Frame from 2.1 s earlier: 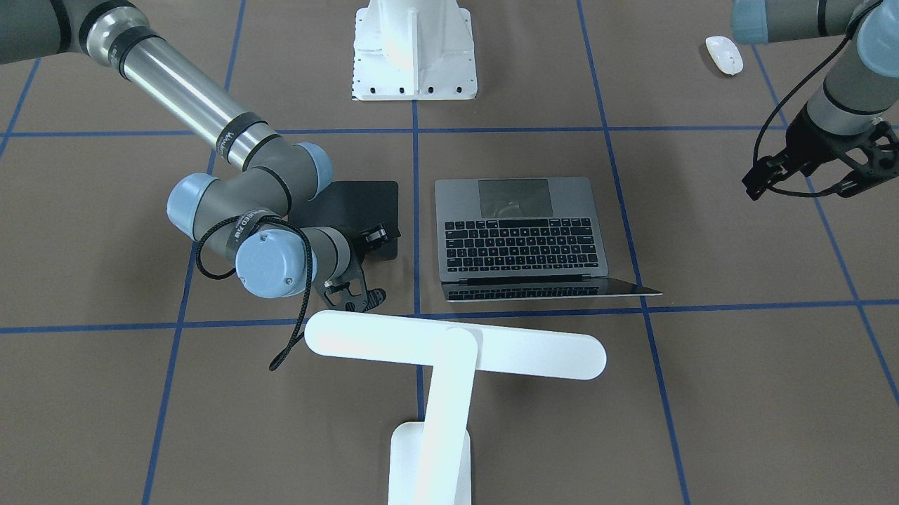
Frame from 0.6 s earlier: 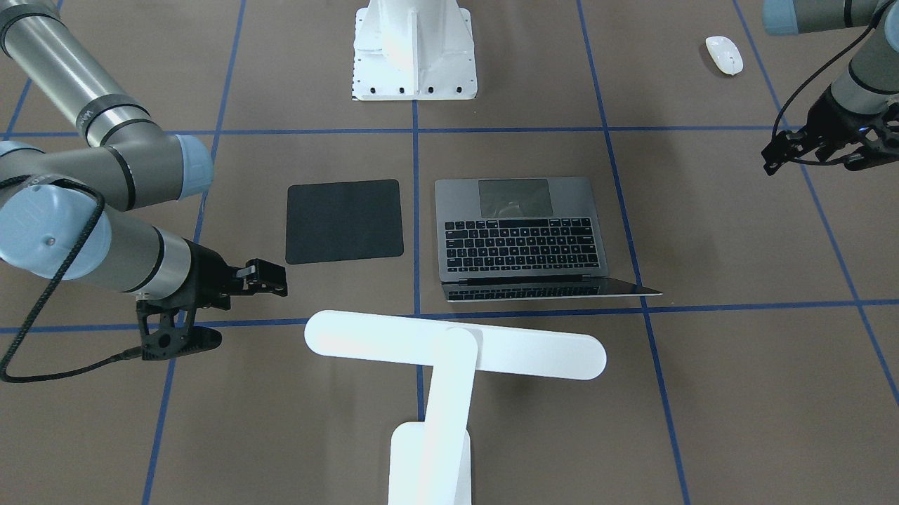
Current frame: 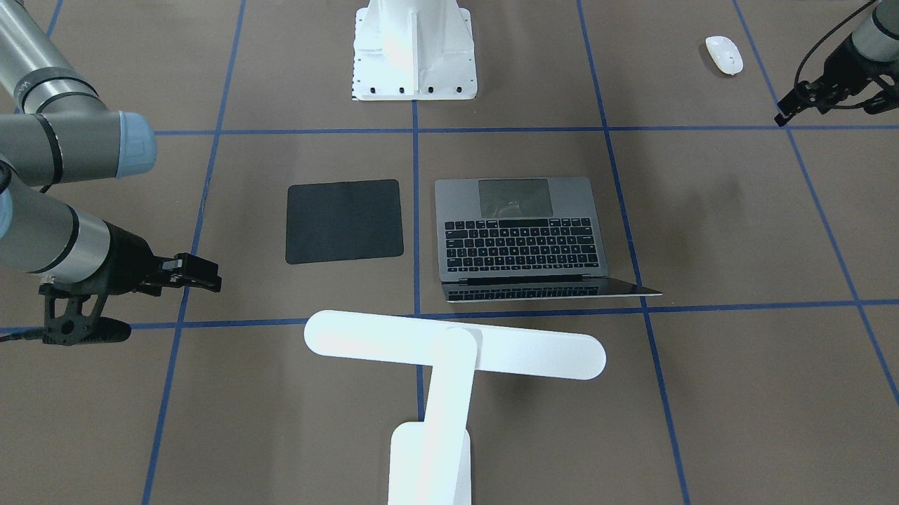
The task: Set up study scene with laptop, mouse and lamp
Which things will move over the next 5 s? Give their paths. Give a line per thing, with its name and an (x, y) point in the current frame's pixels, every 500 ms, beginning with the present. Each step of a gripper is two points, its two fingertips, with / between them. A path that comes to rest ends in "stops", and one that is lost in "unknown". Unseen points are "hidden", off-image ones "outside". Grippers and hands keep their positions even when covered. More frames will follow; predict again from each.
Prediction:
robot's left gripper: (819, 111)/(779, 122) (799, 92)/(762, 102) (798, 82)/(763, 89) (792, 74)/(758, 80) (752, 74)/(718, 80) (756, 59)/(721, 65) (755, 55)/(719, 61) (746, 48)/(710, 54) (745, 45)/(709, 50) (743, 48)/(706, 53) (740, 50)/(704, 56)
robot's right gripper: (217, 286)/(163, 290) (194, 278)/(139, 280) (194, 271)/(139, 274) (194, 265)/(139, 269) stops

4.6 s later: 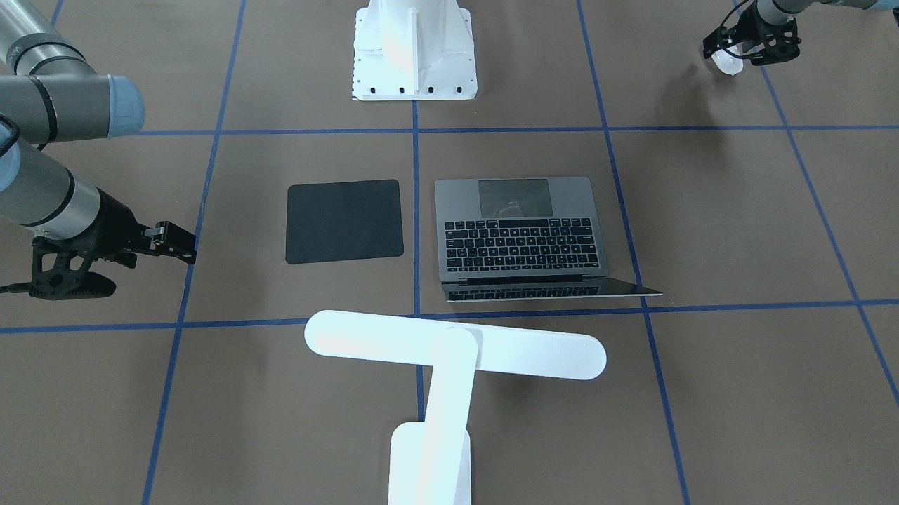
white computer mouse: (723, 55) (723, 55) (723, 54) (722, 52) (720, 51) (715, 46) (697, 32) (687, 30) (683, 47) (681, 71) (679, 94)
robot's left gripper: (741, 50)/(705, 55) (740, 50)/(704, 55) (740, 49)/(704, 54) (732, 48)/(706, 52) (730, 47)/(706, 50) (722, 39)/(699, 42) (703, 25)/(681, 27) (691, 25)/(670, 26) (679, 39)/(659, 37) (667, 73)/(646, 71) (678, 91)/(655, 88)

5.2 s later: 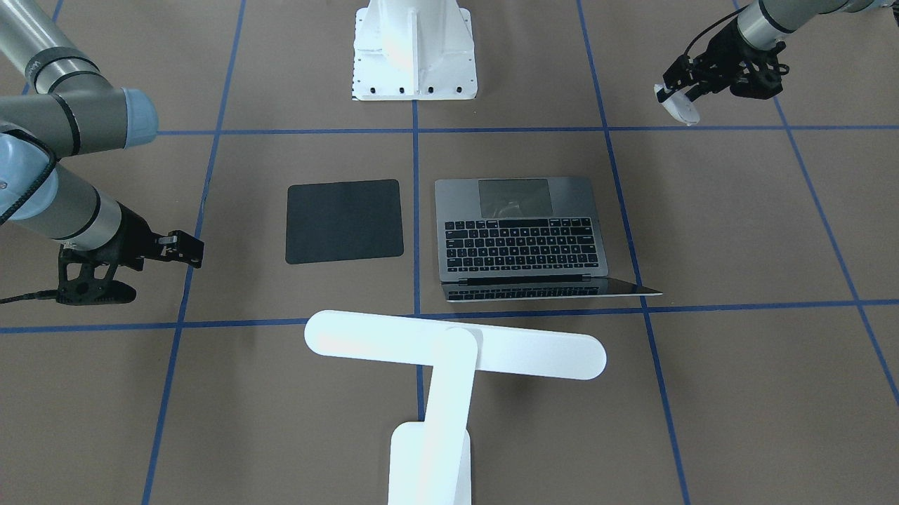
white computer mouse: (678, 104) (632, 120) (585, 136) (534, 151) (469, 166) (429, 182) (396, 198) (362, 214) stops
robot's left gripper: (682, 102)/(658, 100) (665, 130)/(640, 129) (618, 147)/(590, 148) (541, 142)/(511, 144) (477, 157)/(446, 162) (426, 177)/(395, 183) (391, 192)/(359, 198) (376, 205)/(344, 210) stops
robot's right gripper: (198, 263)/(144, 265) (198, 263)/(145, 266) (199, 264)/(146, 267) (185, 268)/(131, 270) (99, 277)/(41, 280) (15, 269)/outside outside stops

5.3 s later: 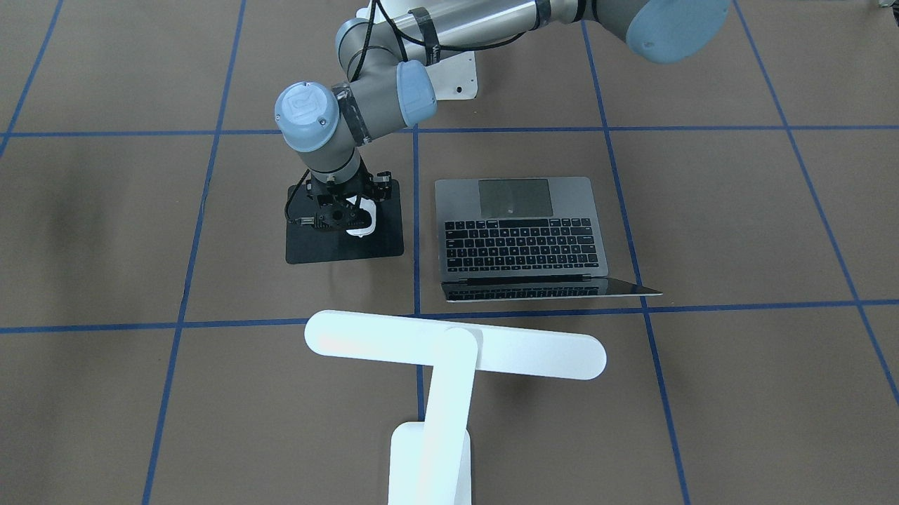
robot's left gripper: (377, 204)/(346, 207) (379, 206)/(344, 210) (382, 206)/(338, 210) (380, 203)/(331, 206) (452, 191)/(402, 191) (601, 159)/(549, 155) (765, 180)/(706, 177) outside/(876, 208) outside outside outside

